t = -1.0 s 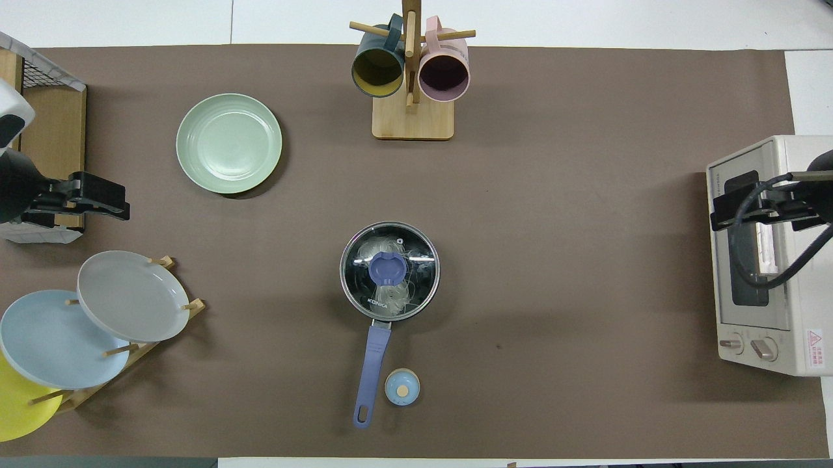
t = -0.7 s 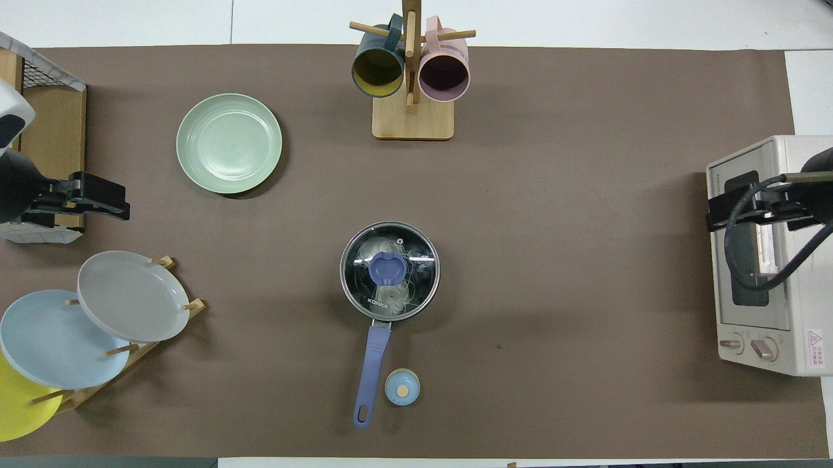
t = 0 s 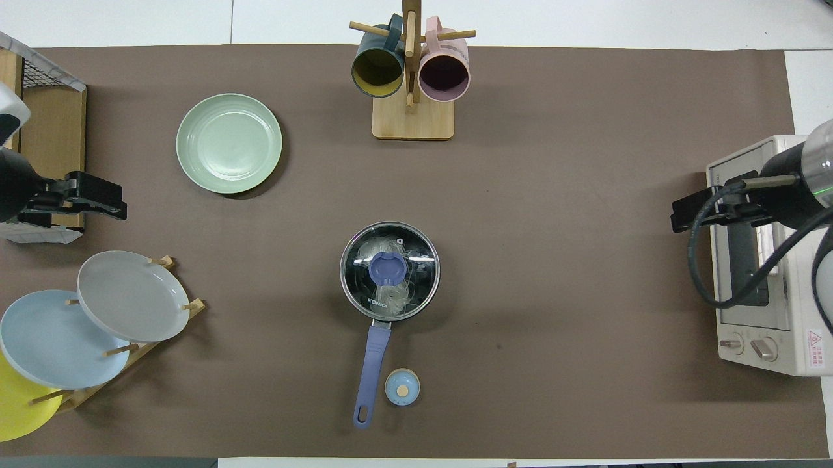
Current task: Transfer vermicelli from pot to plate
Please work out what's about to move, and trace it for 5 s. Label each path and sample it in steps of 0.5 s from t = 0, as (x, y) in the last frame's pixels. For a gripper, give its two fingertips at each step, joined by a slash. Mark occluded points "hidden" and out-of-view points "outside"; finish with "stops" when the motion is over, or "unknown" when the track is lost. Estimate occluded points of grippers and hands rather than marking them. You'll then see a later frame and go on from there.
glass lid with blue knob: (389, 270) (389, 270) hidden (389, 270) (389, 270) (404, 258) (474, 215) (571, 212) (581, 240) stops
robot's left gripper: (118, 209)/(46, 217) (118, 209)/(46, 217) (117, 209)/(45, 217) (113, 208)/(41, 217) (113, 207)/(41, 216) (112, 205)/(41, 214) (133, 199)/(61, 208) (323, 226)/(263, 240) (400, 252)/(350, 265) (413, 267)/(366, 279) (421, 275)/(379, 285)
robot's right gripper: (753, 220)/(680, 225) (563, 240)/(493, 240) (398, 267)/(338, 261) (409, 274)/(356, 273) (406, 274)/(367, 273) (407, 266)/(370, 266) (508, 200)/(470, 208) (596, 202)/(562, 211) (604, 235)/(571, 243) (621, 229)/(574, 240) (679, 201)/(617, 212)

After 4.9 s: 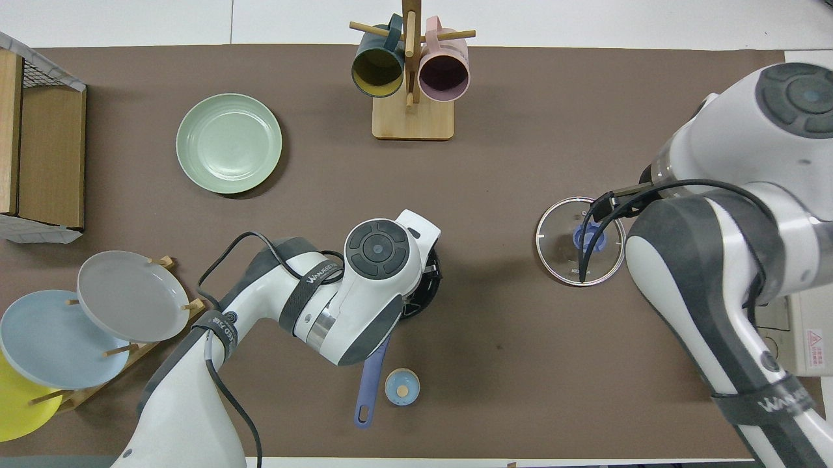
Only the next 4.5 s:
white vermicelli bundle: hidden (387, 274) (340, 248) (213, 184) (207, 163) (221, 157) stops
robot's left gripper: (422, 275)/(377, 285) (402, 279)/(390, 281) (358, 266)/(351, 267) (210, 187)/(201, 189) (202, 163)/(195, 165) (222, 158)/(216, 160) (225, 154)/(209, 157) (178, 153)/(123, 163) (106, 210)/(36, 221) (116, 236)/(47, 246)
robot's right gripper: (664, 206)/(605, 218) (743, 196)/(670, 205) (739, 199)/(667, 207) (750, 197)/(678, 202) stops

